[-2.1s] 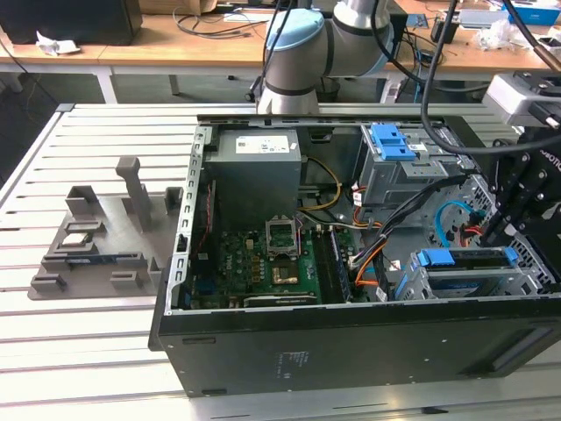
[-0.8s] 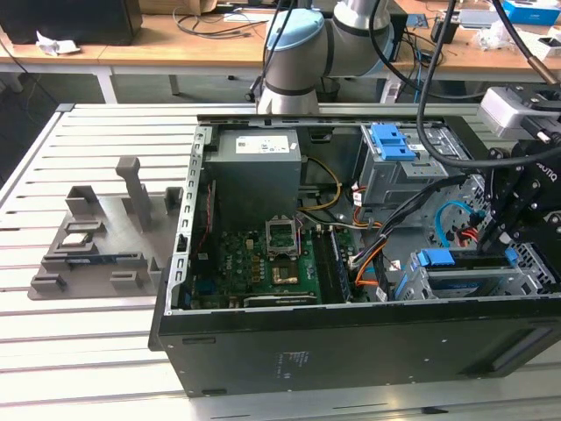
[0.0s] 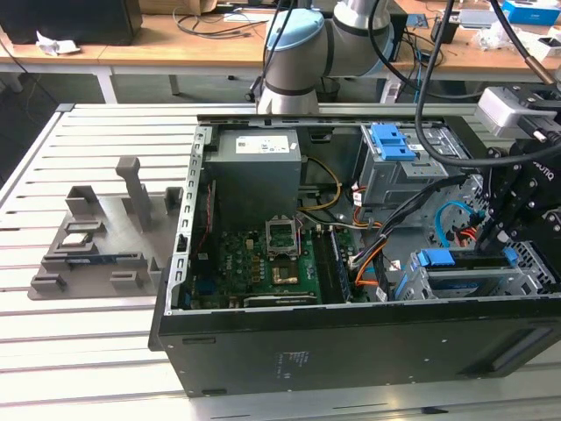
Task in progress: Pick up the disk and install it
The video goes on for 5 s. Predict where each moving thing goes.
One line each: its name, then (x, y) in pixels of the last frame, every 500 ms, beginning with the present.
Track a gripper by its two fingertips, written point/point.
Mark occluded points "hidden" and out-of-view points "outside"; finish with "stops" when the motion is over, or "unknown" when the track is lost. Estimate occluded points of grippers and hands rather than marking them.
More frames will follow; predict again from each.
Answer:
black Robotiq gripper: (475, 247)/(479, 253) (475, 247)/(479, 253) (475, 247)/(479, 253) (475, 248)/(480, 253) (475, 249)/(480, 254) (475, 250)/(480, 255) (475, 250)/(480, 255) (475, 250)/(480, 255) (476, 246)/(482, 254) (478, 237)/(487, 251) (479, 229)/(488, 245)

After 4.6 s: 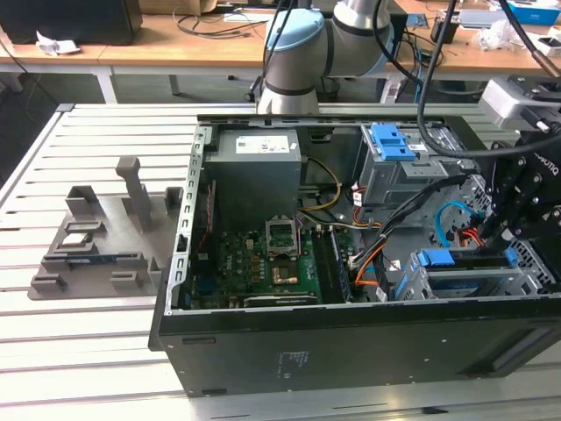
black Robotiq gripper: (479, 235)/(487, 251) (479, 227)/(489, 244) (480, 219)/(490, 236) (481, 211)/(491, 229) (476, 207)/(485, 226) (467, 207)/(476, 225) (461, 209)/(470, 228) (461, 213)/(467, 226) (462, 218)/(466, 226) (462, 228)/(466, 235) (461, 237)/(465, 245)

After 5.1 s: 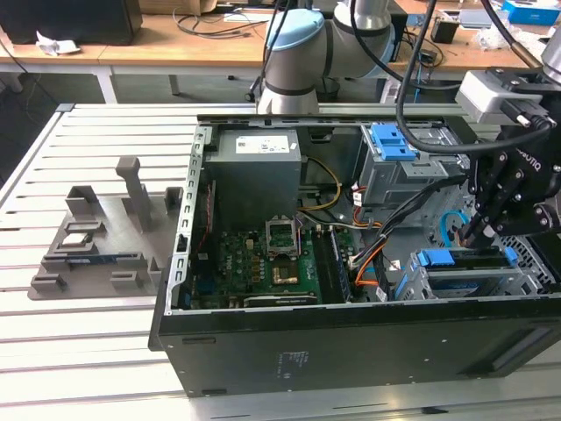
black Robotiq gripper: (460, 239)/(465, 247) (462, 242)/(466, 249) (463, 244)/(467, 251) (464, 246)/(469, 254) (465, 247)/(470, 255) (463, 246)/(468, 253) (461, 244)/(467, 253) (461, 240)/(469, 251) (462, 234)/(471, 248) (470, 216)/(479, 230) (474, 205)/(483, 218)

